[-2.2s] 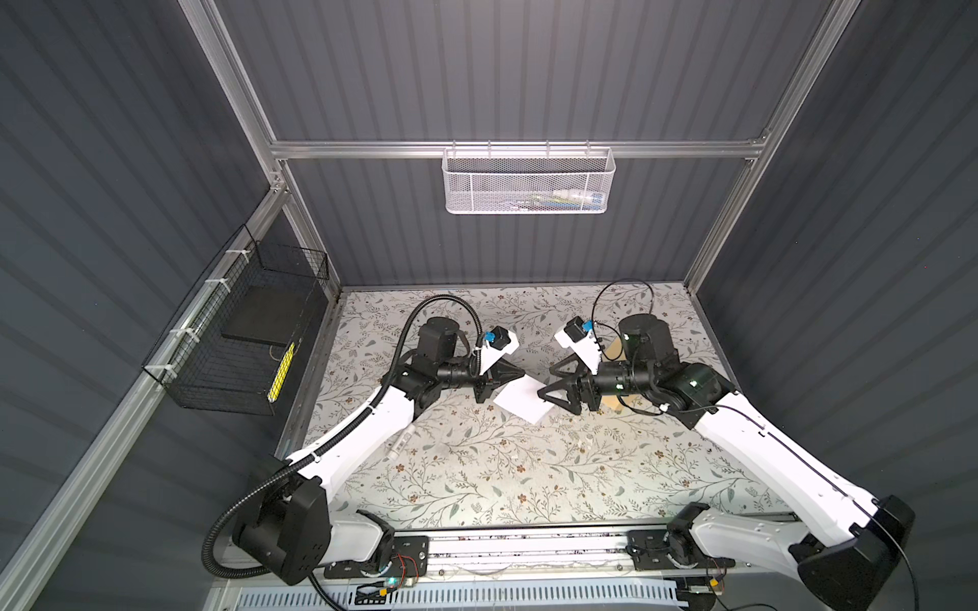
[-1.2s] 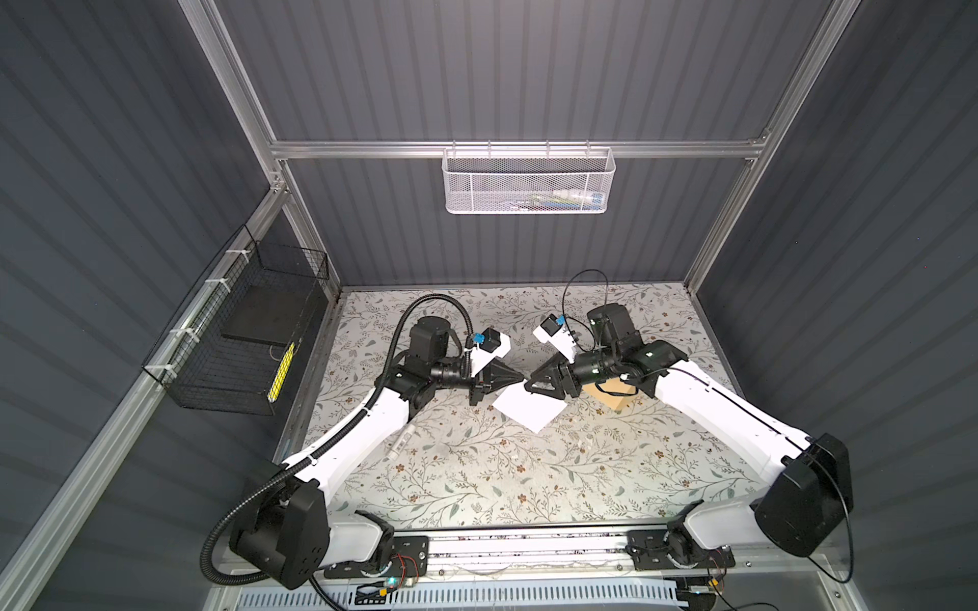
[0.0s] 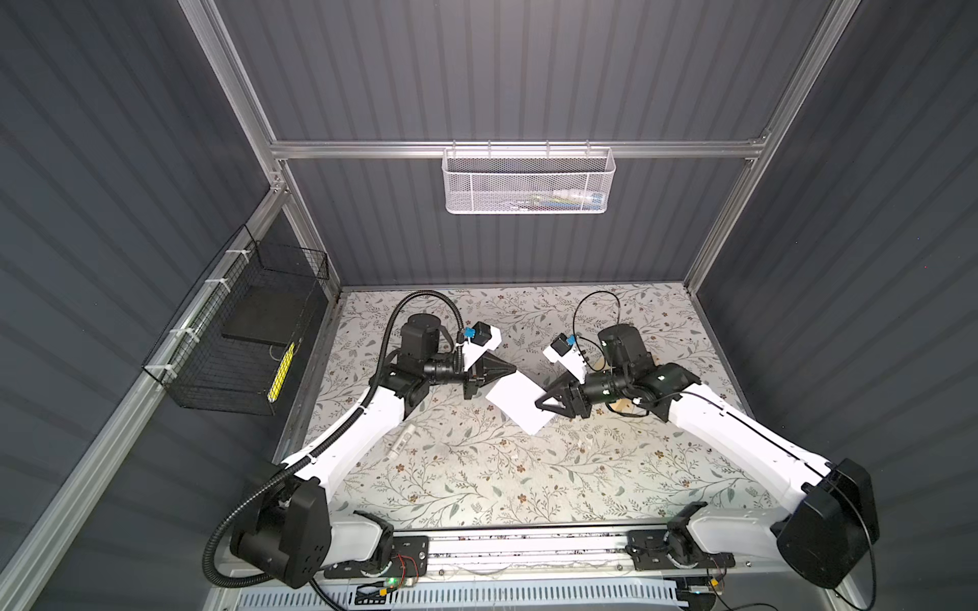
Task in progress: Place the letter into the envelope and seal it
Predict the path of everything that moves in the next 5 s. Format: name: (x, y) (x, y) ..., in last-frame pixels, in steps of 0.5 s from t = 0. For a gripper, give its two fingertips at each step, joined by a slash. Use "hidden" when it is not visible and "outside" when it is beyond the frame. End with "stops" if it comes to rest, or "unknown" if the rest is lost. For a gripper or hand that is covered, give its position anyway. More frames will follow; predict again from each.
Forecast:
white folded letter: (523, 403) (519, 400) (516, 392) (516, 376) (520, 357) (523, 338) (525, 328) (522, 331) (518, 338) stops
robot's left gripper: (515, 369)/(515, 369) (508, 366)/(508, 366) (506, 365)/(506, 365) (504, 352)/(504, 352) (497, 328)/(497, 328) (500, 312)/(500, 312) (503, 307)/(503, 307) (493, 310)/(493, 310) (492, 317)/(492, 317) (493, 321)/(493, 321) (499, 324)/(499, 324)
robot's right gripper: (536, 403)/(540, 395) (540, 405)/(543, 399) (547, 407)/(547, 407) (551, 391)/(565, 383) (561, 372)/(576, 369) (562, 356)/(576, 353) (555, 352)/(562, 354) (605, 338)/(629, 355) (636, 370)/(661, 392) (639, 377)/(655, 393) (641, 377)/(641, 377)

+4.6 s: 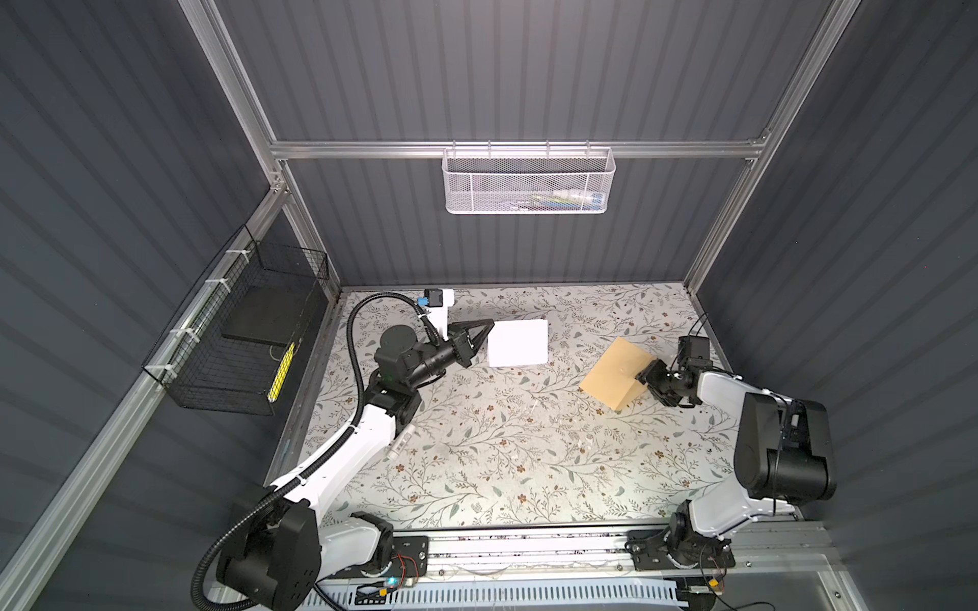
white folded letter: (516, 342) (523, 344) (524, 342) (525, 340) (532, 345) (539, 343) (543, 335) (546, 330) (546, 328) (552, 328) (579, 352)
tan envelope: (617, 374) (614, 374) (579, 399) (553, 417) (543, 424) stops
robot's left gripper: (493, 322)/(493, 322) (499, 323)/(499, 323) (498, 321)/(498, 321) (497, 321)/(497, 321) (506, 329)/(506, 329) (499, 330)/(499, 330) (514, 328)/(514, 328) (515, 326)/(515, 326) (514, 327)/(514, 327) (509, 334)/(513, 330) (489, 329)/(523, 329)
robot's right gripper: (640, 375)/(653, 388) (639, 377)/(639, 377) (603, 400)/(603, 400) (575, 410)/(575, 410) (558, 410)/(571, 414) (585, 365)/(606, 377) (558, 347)/(567, 358) (543, 336)/(548, 348) (542, 332)/(542, 337) (545, 332)/(545, 332) (576, 346)/(576, 346)

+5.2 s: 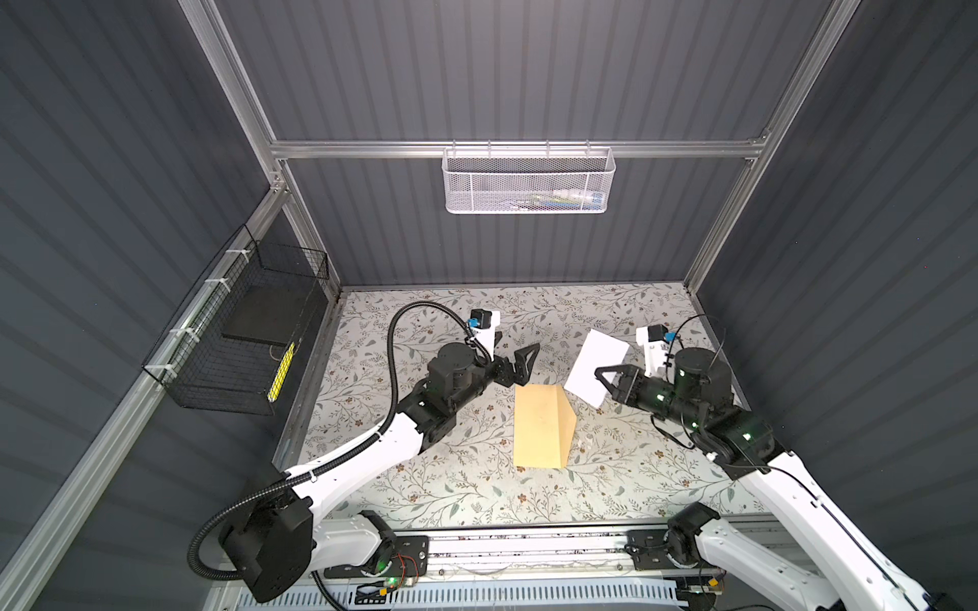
white folded letter: (596, 368) (608, 399) (595, 406) (585, 406) (579, 413) (577, 417) (576, 421) (576, 425) stops
robot's left gripper: (504, 335)/(538, 346) (513, 382)/(542, 393) (517, 401)/(544, 408) (518, 413)/(542, 417) (516, 426)/(532, 427) (513, 435)/(521, 435) (507, 440)/(512, 439) (506, 439)/(509, 439) (508, 438)/(511, 437) (518, 421)/(525, 420) (524, 430)/(529, 430)
robot's right gripper: (595, 371)/(596, 371) (608, 401)/(608, 401) (595, 409)/(595, 409) (586, 408)/(586, 408) (581, 414)/(581, 414) (580, 417)/(581, 417) (579, 419)/(579, 419) (579, 426)/(580, 426) stops

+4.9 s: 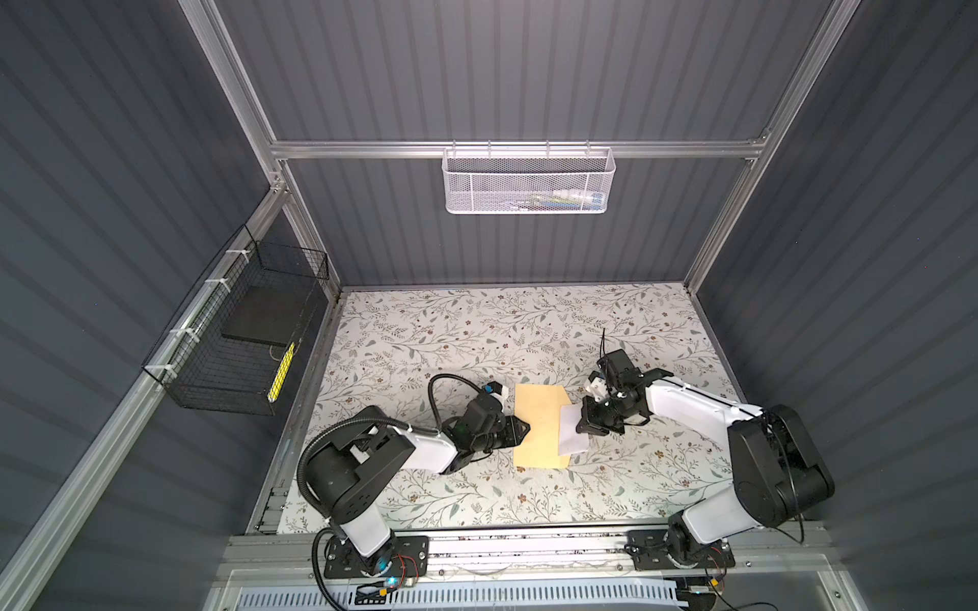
tan envelope: (542, 426) (542, 426) (542, 426) (542, 426) (542, 424) (547, 420) (549, 415) (552, 402) (558, 414) (562, 419) (564, 420)
robot's left gripper: (523, 429)/(530, 428) (526, 432)/(528, 431) (528, 431)/(528, 431) (529, 431)/(529, 431) (531, 431)/(531, 431) (521, 428)/(522, 428) (526, 428)/(526, 428) (532, 432)/(532, 432) (536, 388)/(552, 390) (536, 407)/(553, 411) (539, 409)/(552, 412)

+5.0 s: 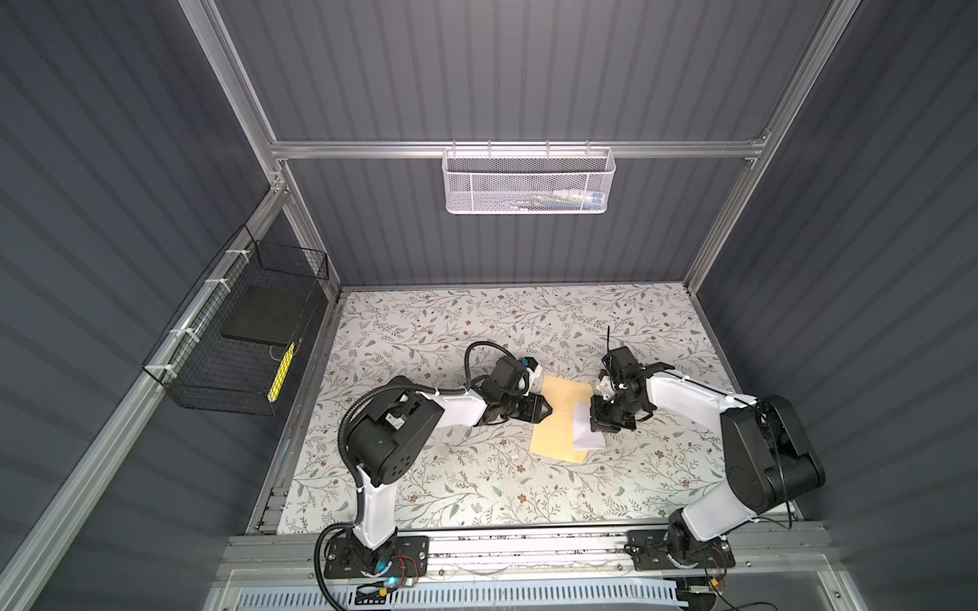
robot's left gripper: (539, 409)/(552, 412) (543, 415)/(548, 416) (545, 418)/(549, 419) (546, 418)/(550, 419) (546, 419)/(550, 420) (548, 421)/(550, 421) stops

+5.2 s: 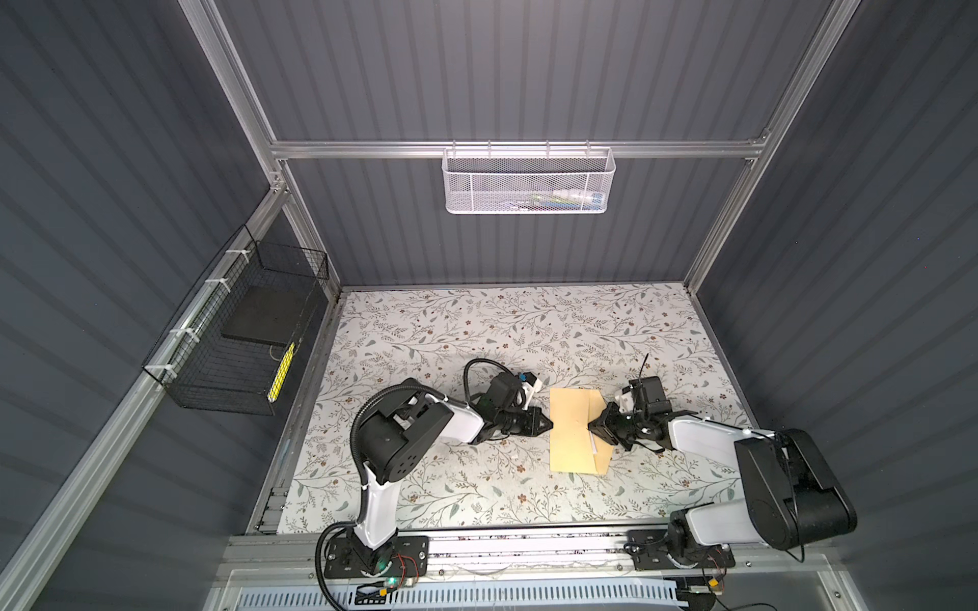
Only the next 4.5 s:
robot's left gripper: (551, 427)/(553, 427) (552, 429)/(554, 429) (552, 429)/(554, 429) (552, 429)/(554, 429) (550, 426)/(553, 426) (525, 382)/(552, 386) (439, 356)/(480, 360) (393, 401)/(432, 402) (382, 431)/(418, 426) (389, 442)/(417, 437)
robot's right gripper: (588, 425)/(590, 427) (595, 427)/(601, 432) (602, 436)/(602, 437) (592, 437)/(592, 437) (601, 420)/(605, 423) (612, 393)/(643, 397) (617, 400)/(648, 398) (606, 400)/(632, 399) (604, 397)/(628, 397) (601, 394)/(624, 396)

